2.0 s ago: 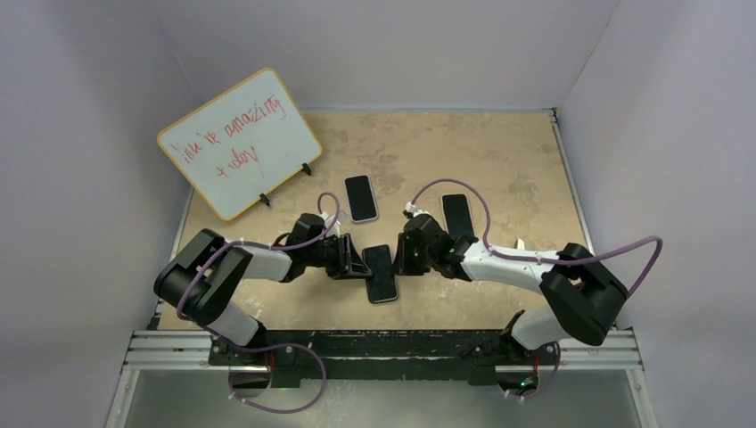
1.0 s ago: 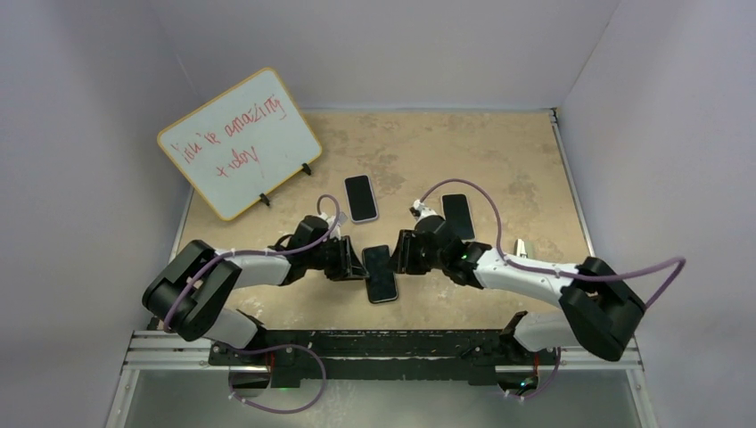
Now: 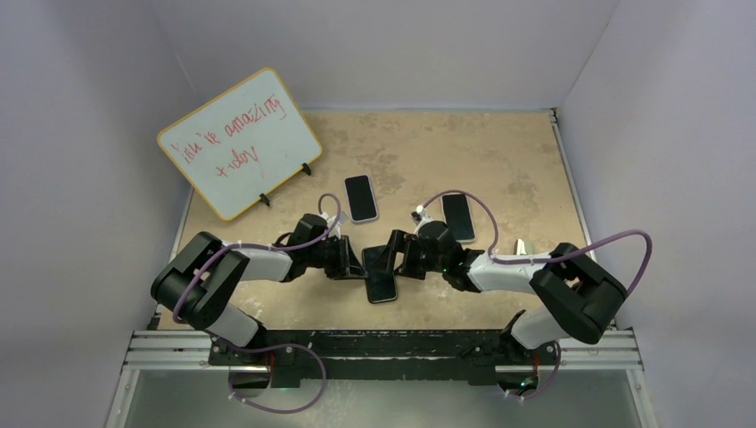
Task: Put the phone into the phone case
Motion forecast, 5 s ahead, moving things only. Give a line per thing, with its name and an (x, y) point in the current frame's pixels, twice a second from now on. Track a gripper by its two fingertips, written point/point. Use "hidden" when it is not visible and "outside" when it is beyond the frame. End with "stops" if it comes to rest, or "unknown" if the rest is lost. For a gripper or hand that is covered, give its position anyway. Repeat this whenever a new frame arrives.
black phone in case: (379, 273) (377, 273) (374, 272) (373, 273) (376, 266) (378, 255) (374, 254) (374, 254) (376, 253) (378, 252) (374, 261)
robot's left gripper: (365, 275)/(367, 275) (363, 276)/(366, 275) (361, 276)/(364, 275) (361, 277)/(365, 275) (354, 268)/(370, 265) (358, 246)/(368, 244) (364, 243)/(367, 241) (372, 248)/(372, 248) (374, 246)/(374, 245) (375, 243)/(376, 243) (372, 253)/(373, 253)
robot's right gripper: (371, 267)/(392, 271) (372, 261)/(388, 269) (369, 264)/(381, 270) (378, 271)/(378, 271) (382, 268)/(382, 268) (388, 254)/(388, 254) (382, 254)/(382, 254) (378, 256)/(381, 255) (382, 273)/(389, 269) (388, 273)/(388, 273) (385, 265)/(395, 260)

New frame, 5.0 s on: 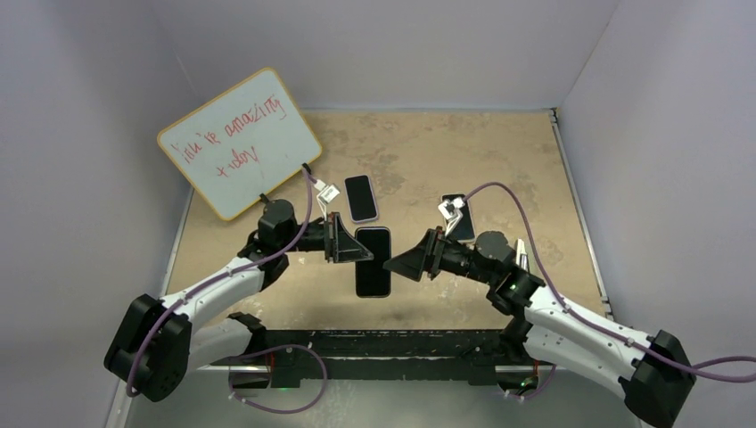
black phone in case: (373, 261) (372, 267) (372, 267) (374, 262) (375, 254) (377, 247) (378, 245) (388, 239) (410, 221) (403, 228) (408, 231)
robot's left gripper: (372, 254)/(373, 254) (371, 262)/(371, 263) (372, 261)/(372, 262) (374, 257)/(375, 259) (375, 244)/(375, 245) (375, 238)/(375, 239) (371, 235)/(375, 238) (364, 234)/(373, 238) (341, 225)/(362, 238) (333, 228)/(356, 242) (331, 228)/(355, 241)
robot's right gripper: (385, 263)/(395, 258) (375, 252)/(385, 246) (381, 246)/(382, 245) (386, 245)/(390, 242) (385, 265)/(394, 258) (384, 264)/(385, 263) (385, 261)/(385, 261) (392, 256)/(392, 256) (415, 232)/(415, 232) (406, 239)/(408, 239) (411, 234)/(424, 237)

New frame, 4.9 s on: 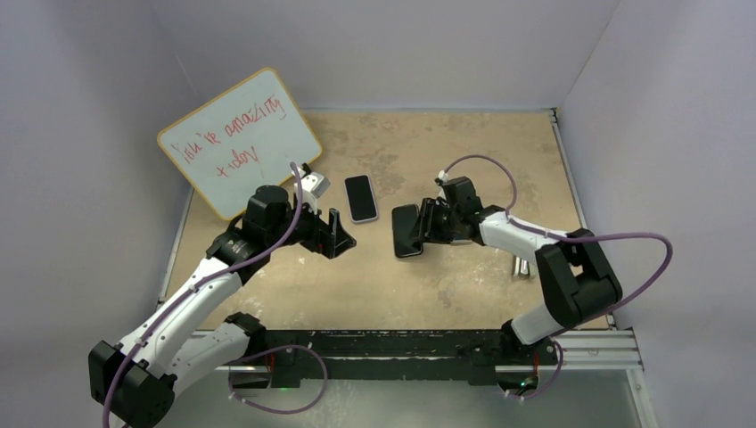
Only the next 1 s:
robot's left gripper: (332, 228)/(355, 241) (329, 227)/(354, 238) (325, 207)/(352, 216)
robot's right gripper: (410, 236)/(422, 239) (415, 220)/(442, 222) (442, 214)/(469, 212)

